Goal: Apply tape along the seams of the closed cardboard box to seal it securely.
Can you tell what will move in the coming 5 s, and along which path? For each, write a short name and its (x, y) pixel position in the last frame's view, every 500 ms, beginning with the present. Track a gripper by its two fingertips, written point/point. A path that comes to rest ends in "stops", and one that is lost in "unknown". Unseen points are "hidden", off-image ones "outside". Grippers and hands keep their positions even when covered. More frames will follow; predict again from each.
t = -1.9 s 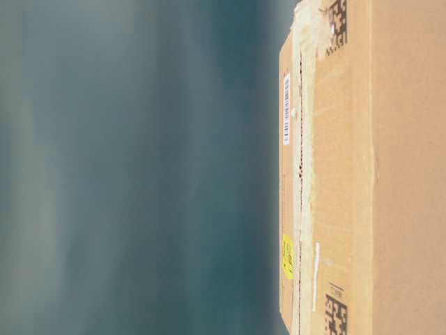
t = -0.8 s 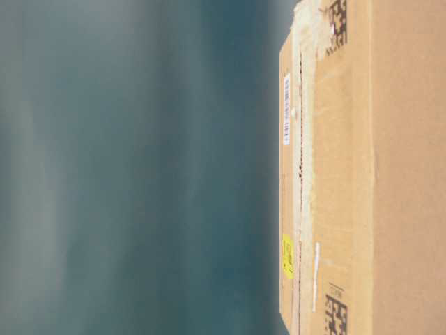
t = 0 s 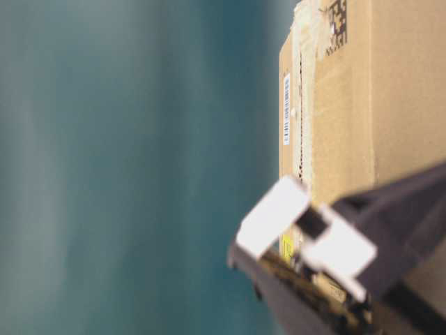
strip of brown tape: hidden hidden hidden hidden (309, 69) (280, 109) (270, 139) (285, 152) (293, 153) (295, 158) (295, 159)
left gripper: (445, 159)/(445, 167) (445, 101)/(445, 115) (445, 145)/(445, 155) (348, 144)/(354, 152) (207, 114)/(222, 122) (207, 138)/(219, 141) (222, 165)/(232, 166) (259, 198)/(269, 200) (266, 201)/(275, 203) (274, 202)/(280, 207) (275, 203)/(282, 208)
right gripper: outside outside outside outside outside outside outside outside outside (131, 59)/(142, 58) (184, 142)/(199, 137)

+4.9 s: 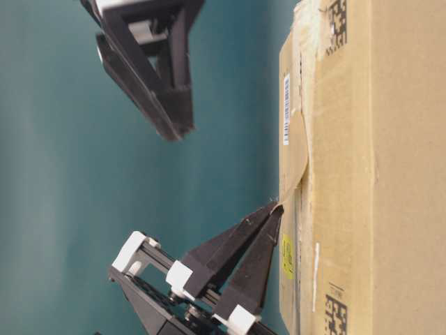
strip of brown tape: (295, 158) (294, 163) (295, 169) (298, 174) (301, 179) (302, 181) (303, 182) stops
left gripper: (275, 202)/(281, 207) (276, 206)/(285, 210) (275, 207)/(290, 212) (263, 192)/(297, 214) (251, 177)/(304, 216) (256, 186)/(305, 226) (261, 194)/(305, 235) (265, 203)/(305, 245) (238, 215)/(283, 255) (203, 207)/(224, 217) (266, 191)/(276, 198)
right gripper: (172, 139)/(187, 133) (235, 158)/(248, 153) (285, 173)/(297, 170) (290, 176)/(302, 173) (295, 179)/(307, 177) (296, 179)/(307, 176) (296, 179)/(308, 176) (297, 179)/(309, 176) (293, 175)/(305, 172) (244, 167)/(251, 165) (247, 183)/(254, 181)

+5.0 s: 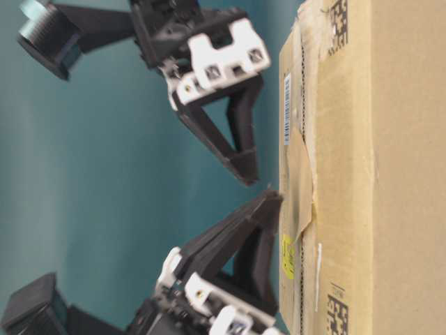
strip of brown tape: (300, 184) (301, 186) (302, 186) (303, 186) (305, 186) stops
left gripper: (270, 191)/(279, 197) (298, 174)/(303, 177) (299, 208)/(305, 212) (296, 222)/(305, 226) (302, 214)/(312, 219) (308, 206)/(318, 211) (310, 212)/(321, 218) (288, 239)/(299, 245) (262, 257)/(272, 262) outside outside
right gripper: (247, 184)/(254, 181) (288, 190)/(296, 187) (298, 165)/(306, 163) (298, 148)/(305, 145) (301, 172)/(309, 169) (304, 195)/(312, 192) (310, 196)/(318, 193) (283, 158)/(291, 155) (199, 72)/(208, 70) (146, 1)/(155, 1) outside

